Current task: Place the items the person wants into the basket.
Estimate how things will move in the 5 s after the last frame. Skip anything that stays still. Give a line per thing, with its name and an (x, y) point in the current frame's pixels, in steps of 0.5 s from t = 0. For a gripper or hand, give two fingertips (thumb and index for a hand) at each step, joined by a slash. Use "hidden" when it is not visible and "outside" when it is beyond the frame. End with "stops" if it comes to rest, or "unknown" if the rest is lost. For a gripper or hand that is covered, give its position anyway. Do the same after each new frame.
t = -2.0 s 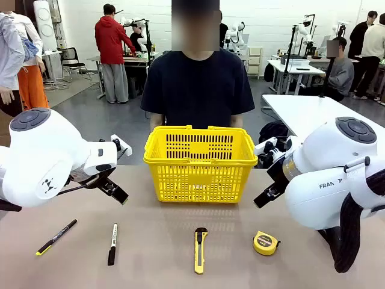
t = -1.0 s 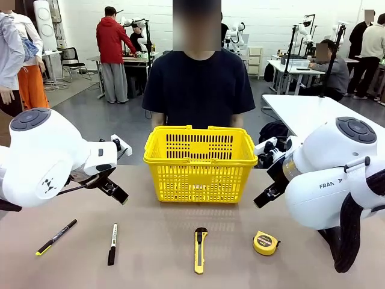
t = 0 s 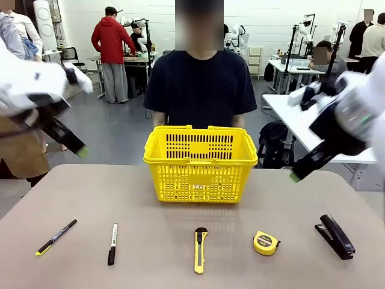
hand on the left: outside outside outside outside outside outside outside (199, 140)/(205, 154) (197, 158)/(202, 177) (193, 169)/(199, 190) (190, 170)/(195, 190)
robot's left gripper: (86, 155)/(65, 137) (68, 117)/(45, 97) (68, 118)/(45, 98) (26, 107)/(22, 102) outside outside outside outside outside outside outside
robot's right gripper: (316, 162)/(291, 179) (356, 114)/(321, 137) (345, 127)/(317, 146) outside outside outside outside outside stops

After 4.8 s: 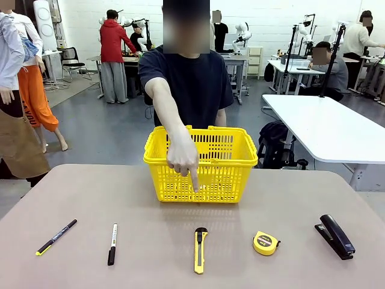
hand on the left: (191, 172)/(196, 192) (189, 169)/(194, 188) (192, 167)/(197, 186) (195, 164)/(200, 182) (196, 158)/(201, 176) (194, 149)/(201, 166) (192, 140)/(200, 155) outside outside outside outside
robot's left gripper: outside (54, 99)/(51, 77) (169, 190)/(144, 170) (197, 206)/(165, 191) (194, 204)/(162, 190) (206, 228)/(170, 221) (207, 242)/(173, 238) (219, 247)/(186, 245) (219, 248)/(187, 245) (214, 250)/(190, 248) (205, 253)/(198, 252)

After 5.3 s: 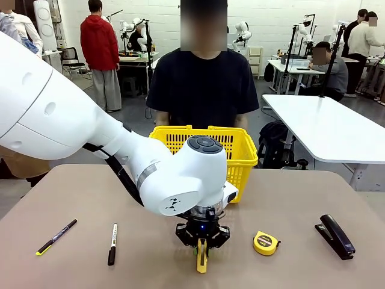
yellow utility knife: (202, 250) (199, 226) (195, 203) (193, 153) (194, 122) (194, 113) (197, 126) (199, 148) (197, 153) (198, 162) (198, 174)
robot's left gripper: (208, 253)/(197, 252) (208, 253)/(200, 252) (204, 207)/(193, 203) (196, 166)/(186, 162) (195, 121)/(187, 118) (195, 117)/(188, 115) (197, 124)/(189, 122) (200, 154)/(195, 151) (196, 155)/(192, 152) (199, 163)/(192, 156) (202, 162)/(191, 150)

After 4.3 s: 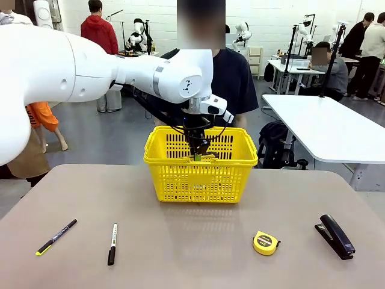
yellow utility knife: (198, 158) (198, 170) (197, 181) (197, 188) stops
robot's left gripper: (197, 160)/(194, 156) (202, 163)/(190, 150) (202, 162)/(191, 149) (201, 145)/(188, 131) (157, 134)/(139, 121) (121, 171)/(104, 155) (121, 171)/(104, 155) (110, 158)/(97, 141) outside outside outside

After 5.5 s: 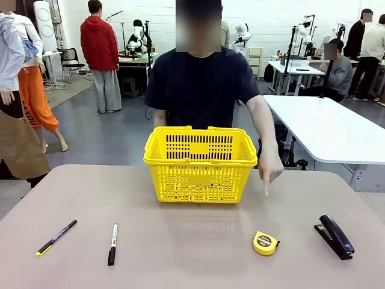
hand on the right: (262, 178)/(266, 195) (259, 179)/(265, 197) (257, 179)/(265, 197) (258, 177)/(266, 196) (258, 178)/(265, 197) (257, 177)/(264, 197) (257, 175)/(264, 193) (256, 173)/(265, 189) (260, 160)/(267, 172) outside outside
robot's right gripper: outside outside outside outside (325, 158)/(292, 159) (300, 170)/(269, 169) (300, 171)/(269, 170) (292, 196)/(267, 209) (277, 216)/(257, 231) (274, 228)/(257, 244) (273, 234)/(257, 251)

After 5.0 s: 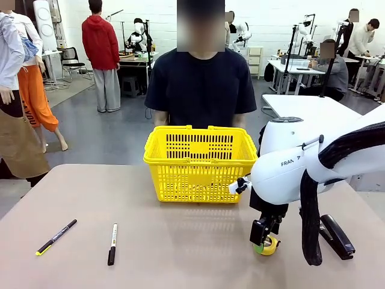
yellow tape measure: (265, 243) (265, 243) (264, 244) (263, 245) (264, 225) (253, 157) (221, 124) (218, 136) (216, 155) (214, 175) (214, 184)
robot's right gripper: (273, 234)/(257, 251) (273, 239)/(258, 257) (268, 248)/(265, 253) (269, 246)/(264, 254) (273, 222)/(259, 233) (261, 153)/(239, 160) (225, 116)/(209, 119) (228, 142)/(214, 144) (225, 161)/(211, 163) (226, 161)/(208, 164) (227, 158)/(205, 162)

